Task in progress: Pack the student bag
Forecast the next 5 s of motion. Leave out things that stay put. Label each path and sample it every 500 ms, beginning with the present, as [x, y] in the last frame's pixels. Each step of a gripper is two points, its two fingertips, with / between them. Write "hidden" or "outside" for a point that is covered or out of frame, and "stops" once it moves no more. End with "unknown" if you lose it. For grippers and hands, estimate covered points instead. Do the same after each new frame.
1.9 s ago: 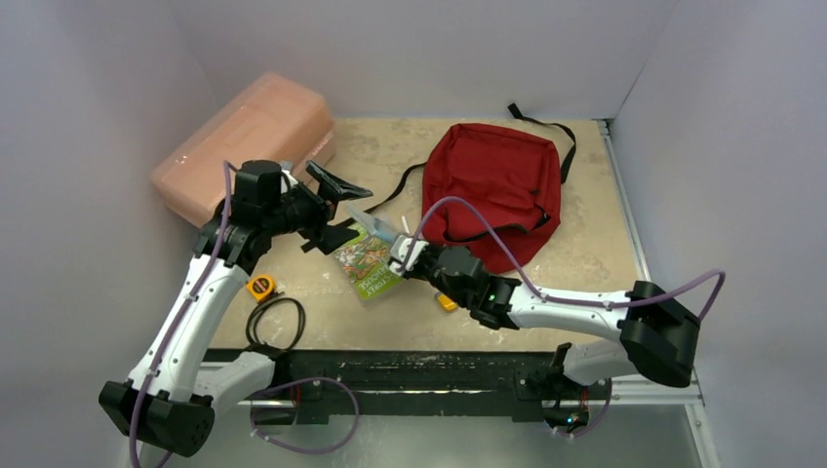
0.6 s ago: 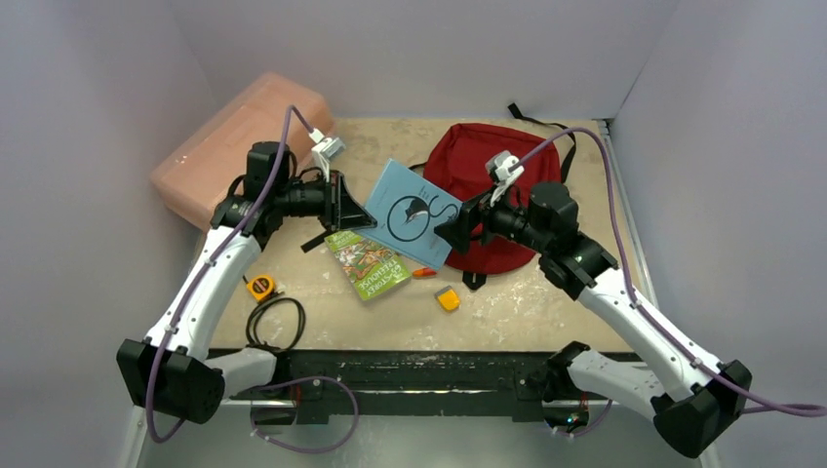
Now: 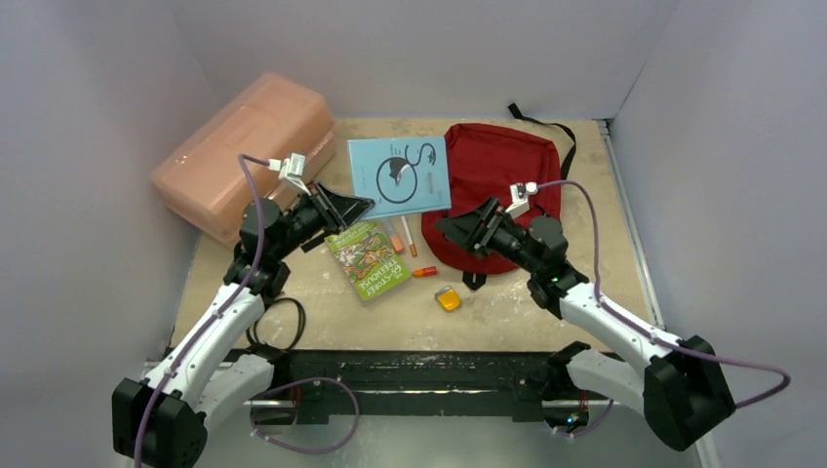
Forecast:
light blue book: [399, 176] [392, 127] [389, 129] [422, 161] [424, 216] [428, 213] [440, 178] [463, 178] [603, 201] [624, 232] [568, 256]
robot's left gripper: [371, 199]/[372, 199] [369, 162]/[369, 162] [363, 167]/[363, 167] [352, 196]/[368, 186] [375, 212]/[388, 219] [403, 221]/[403, 221] [416, 180]/[416, 179] [432, 185]/[434, 178] [463, 209]/[487, 236] [495, 191]/[511, 219] [497, 211]/[499, 214]
robot's right gripper: [437, 221]/[447, 233] [427, 163]/[418, 179] [417, 138]/[409, 153] [440, 159]/[440, 160] [444, 238]/[444, 237] [439, 235]/[440, 232] [454, 228]/[450, 229] [471, 214]/[471, 215] [610, 234]/[613, 236] [609, 277]/[612, 279] [567, 292]/[570, 294]

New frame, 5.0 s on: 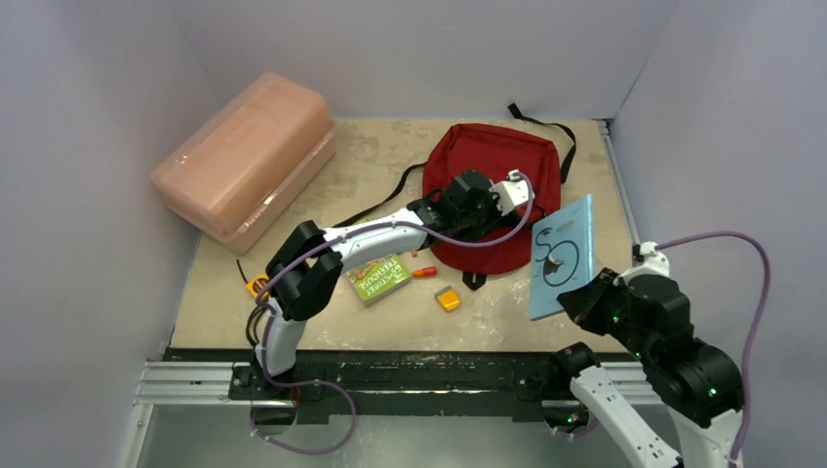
light blue book: [562, 257] [495, 265] [495, 242] [499, 217] hidden hidden [490, 209] [490, 211] [490, 212] hidden hidden
robot's left gripper: [497, 209]/[498, 211] [496, 180]/[496, 181] [496, 180]/[496, 181] [499, 179]/[499, 180] [503, 182]/[503, 183] [502, 178]/[503, 179] [499, 175]/[500, 177] [429, 177]/[456, 191] [327, 261]/[358, 252] [342, 277]/[361, 264] [348, 275]/[363, 261]
robot's right gripper: [562, 294]/[565, 295] [501, 289]/[503, 291] [497, 262]/[498, 265] [505, 230]/[505, 232] [486, 215]/[486, 217] [475, 205]/[482, 221] [478, 230]/[497, 248] [508, 216]/[537, 227] [396, 217]/[424, 206] [376, 256]/[398, 247] [385, 261]/[404, 254]

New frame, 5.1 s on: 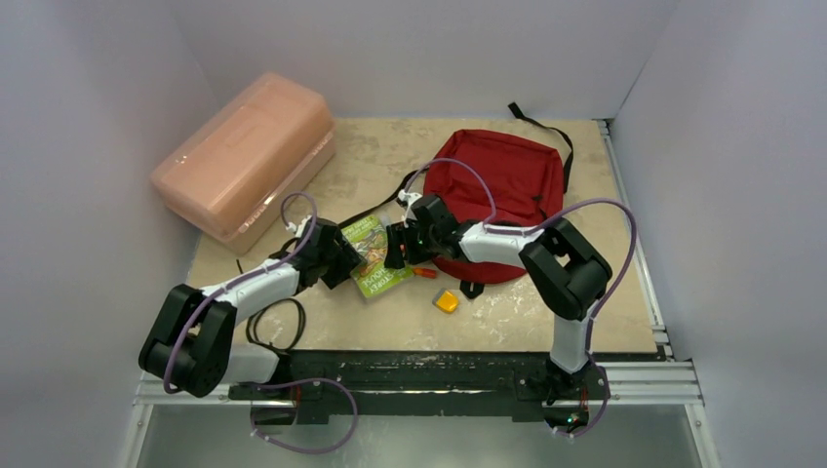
green paperback book: [371, 256] [370, 259] [366, 261] [365, 257] [364, 252] [459, 180] [624, 181] [645, 230] [574, 261] [508, 297] [482, 243]
robot's left gripper: [348, 275]/[363, 261] [353, 267]/[354, 265] [342, 265]/[343, 264] [345, 262]/[346, 260] [337, 272]/[348, 261] [309, 253]/[325, 243] [436, 237]/[454, 261] [513, 231]/[516, 261] [507, 221]/[507, 222] [491, 185]/[492, 186] [492, 195]/[492, 195]
robot's right gripper: [386, 264]/[404, 257] [385, 265]/[402, 261] [384, 266]/[403, 266] [375, 253]/[387, 262] [377, 254]/[379, 257] [441, 165]/[449, 163] [623, 208]/[633, 213] [643, 248]/[652, 254] [583, 272]/[592, 275] [508, 313]/[516, 315] [490, 251]/[493, 256]

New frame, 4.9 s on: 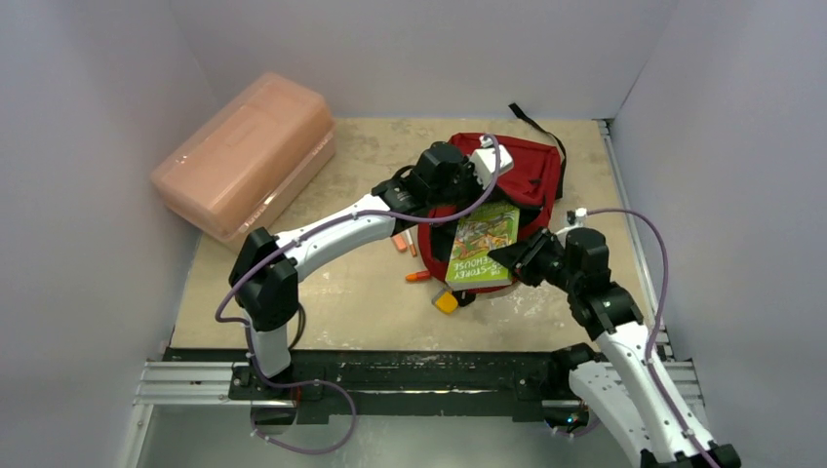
green paperback book: [482, 246] [479, 225] [489, 215] [491, 219] [489, 211] [491, 195] [491, 195] [494, 198] hidden hidden hidden
robot's left gripper: [491, 195]/[492, 195] [493, 197]/[494, 198] [494, 197]/[495, 198] [494, 198]/[495, 199] [495, 202]/[495, 202] [494, 201]/[495, 202] [492, 198]/[492, 199] [486, 208]/[487, 209] [441, 217]/[456, 229] [403, 233]/[420, 231] [425, 229]/[428, 229]
robot's right gripper: [489, 254]/[493, 259] [486, 231]/[488, 236] [486, 215]/[504, 231] [486, 251]/[497, 254] [473, 255]/[479, 256] [469, 229]/[476, 230] [471, 230]/[492, 234] [507, 232]/[534, 241] [492, 196]/[524, 198] [448, 258]/[468, 255] [448, 260]/[468, 258]

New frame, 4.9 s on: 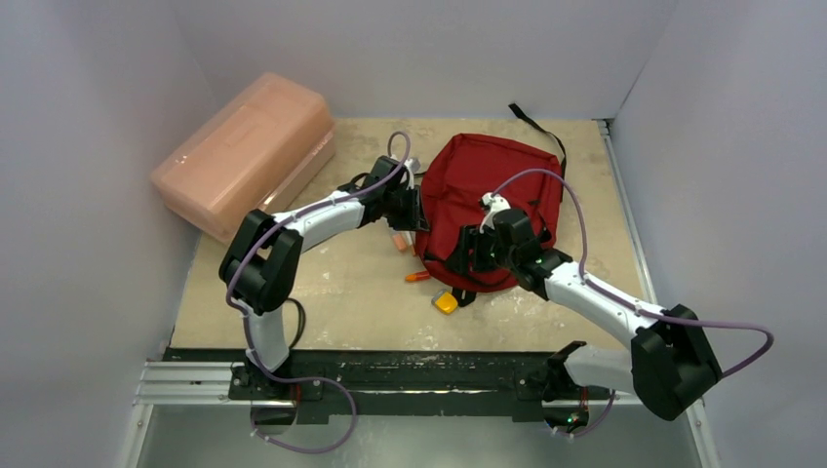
robot's left gripper: [423, 229]/[429, 229] [421, 239]/[431, 240] [426, 233]/[426, 233] [440, 222]/[441, 222] [432, 216]/[440, 215] [433, 219]/[436, 218] [434, 221]/[436, 220] [434, 221]/[436, 221] [434, 221]/[436, 221] [428, 221]/[437, 218] [422, 217]/[437, 212]
robot's right gripper: [448, 260]/[468, 257] [455, 250]/[477, 248] [444, 261]/[462, 259] [470, 256]/[476, 256] [469, 248]/[483, 248] [431, 228]/[443, 232] [435, 232]/[442, 240] [434, 230]/[437, 235] stops

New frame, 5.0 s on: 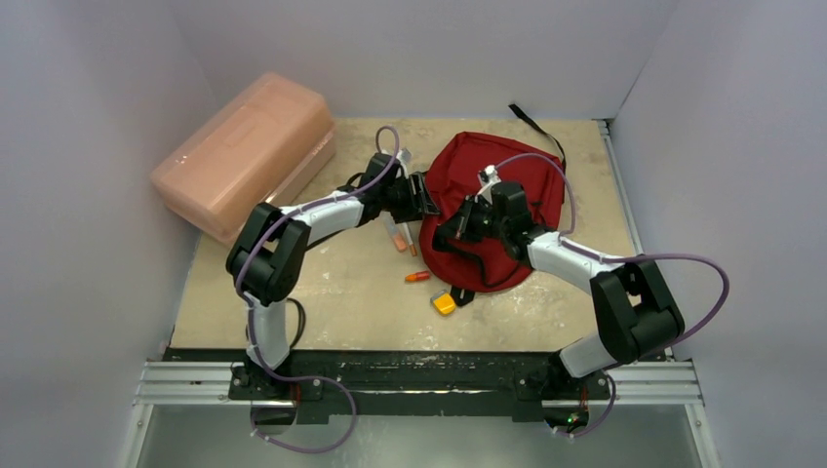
short orange marker: [417, 275] [417, 275] [417, 275] [417, 275] [417, 275] [417, 275] [417, 275] [417, 275] [407, 275] stops
robot's left gripper: [422, 217]/[437, 212] [433, 212]/[436, 212] [432, 198]/[433, 198] [412, 217]/[425, 211] [439, 244]/[452, 236] [429, 253]/[444, 241] [438, 227]/[439, 227] [427, 218]/[428, 217] [410, 205]/[412, 202] [413, 230]/[421, 225] [413, 234]/[414, 233]
robot's right gripper: [437, 231]/[437, 231] [431, 237]/[431, 237] [458, 266]/[458, 266] [454, 257]/[454, 257] [455, 254]/[455, 254] [455, 254]/[455, 254] [459, 252]/[459, 252] [475, 250]/[475, 250] [454, 272]/[456, 272] [415, 260]/[436, 258] [431, 249]/[439, 250]

